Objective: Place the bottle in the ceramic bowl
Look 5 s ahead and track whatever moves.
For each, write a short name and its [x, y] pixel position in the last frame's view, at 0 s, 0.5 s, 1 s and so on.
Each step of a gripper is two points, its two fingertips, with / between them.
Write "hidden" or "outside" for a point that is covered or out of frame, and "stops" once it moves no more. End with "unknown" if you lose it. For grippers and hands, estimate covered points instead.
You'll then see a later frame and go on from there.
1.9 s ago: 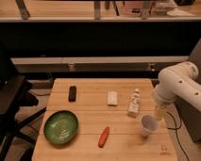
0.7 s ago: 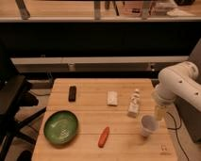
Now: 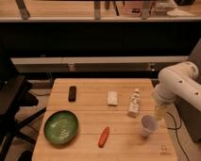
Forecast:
robot's right gripper: [157, 117]/[151, 94] [155, 112]/[148, 90] [154, 109]/[146, 89] [155, 109]/[146, 89] [154, 108]/[145, 89] [154, 108]/[143, 89] [154, 107]/[143, 89] [155, 107]/[142, 90] [155, 108]/[141, 91] [154, 108]/[140, 92] [153, 109]/[138, 94]

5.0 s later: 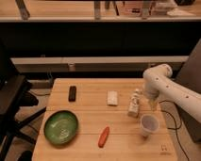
small white labeled bottle: [134, 104] [134, 104] [134, 104] [135, 104] [135, 104] [138, 106] [138, 106] [139, 108] [140, 109] [139, 108] [134, 103]
robot's right gripper: [153, 109]/[138, 94] [151, 109]/[136, 94] [150, 109]/[134, 95] [149, 109]/[133, 97] [148, 110]/[132, 98] [148, 111]/[132, 99] [148, 111]/[132, 99] [144, 108]/[137, 103] [142, 105]/[141, 104] [141, 104]/[140, 103] [143, 106]/[138, 102]

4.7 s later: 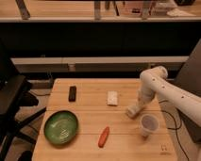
small white labeled bottle: [138, 107] [132, 100] [128, 96] [128, 96] [128, 96] [128, 96] [128, 96] [128, 96] [128, 96] [129, 97] [130, 98]
robot's right gripper: [141, 104]/[140, 103] [144, 108]/[135, 101] [147, 106]/[129, 95] [147, 105]/[129, 94] [149, 103]/[131, 92] [146, 101]/[128, 91] [145, 100]/[128, 90] [145, 100]/[128, 90] [145, 101]/[128, 91] stops

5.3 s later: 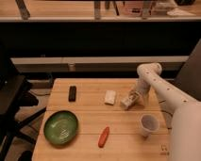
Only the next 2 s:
small white labeled bottle: [131, 99] [132, 99] [133, 99] [134, 101] [136, 103]
robot's right gripper: [145, 103]/[129, 92] [146, 103]/[130, 93] [146, 103]/[130, 93] [146, 104]/[131, 94] [143, 102]/[136, 97]

